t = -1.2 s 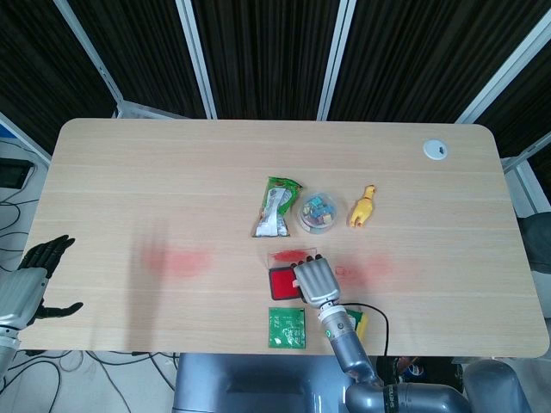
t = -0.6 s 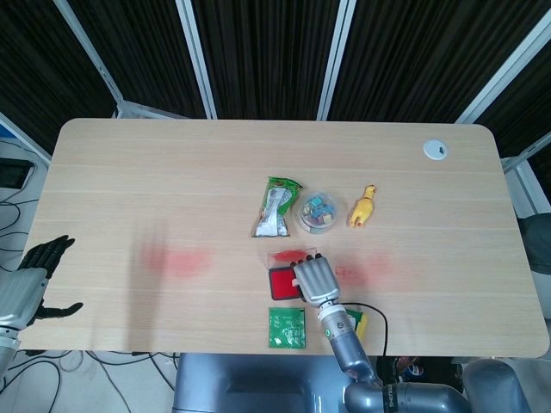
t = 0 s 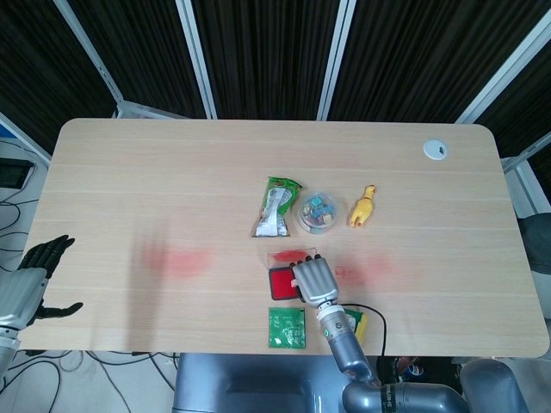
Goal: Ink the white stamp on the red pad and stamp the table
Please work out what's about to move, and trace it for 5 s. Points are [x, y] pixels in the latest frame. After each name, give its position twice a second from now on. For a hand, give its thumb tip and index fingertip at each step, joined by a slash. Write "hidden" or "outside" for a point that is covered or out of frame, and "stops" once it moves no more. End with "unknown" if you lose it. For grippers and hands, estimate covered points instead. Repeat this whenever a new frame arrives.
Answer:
small white stamp: [300, 282] [300, 282] [300, 281] [300, 282] [302, 278] [326, 275] [332, 275] [335, 274] [335, 274] stops
right robot hand: [300, 286]/[294, 274] [300, 286]/[294, 274] [299, 286]/[294, 273] [300, 286]/[296, 274] [301, 282]/[298, 270] [324, 280]/[322, 268] [331, 279]/[330, 267] [334, 278]/[332, 267] [335, 278]/[333, 267] [338, 279]/[335, 267] [340, 280]/[337, 267]

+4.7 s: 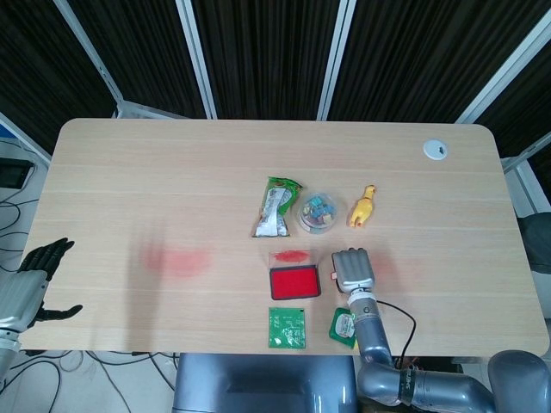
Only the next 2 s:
right robot hand: [339, 280]/[336, 267] [340, 281]/[337, 266] [339, 281]/[335, 260] [339, 281]/[331, 247] [363, 277]/[350, 227]

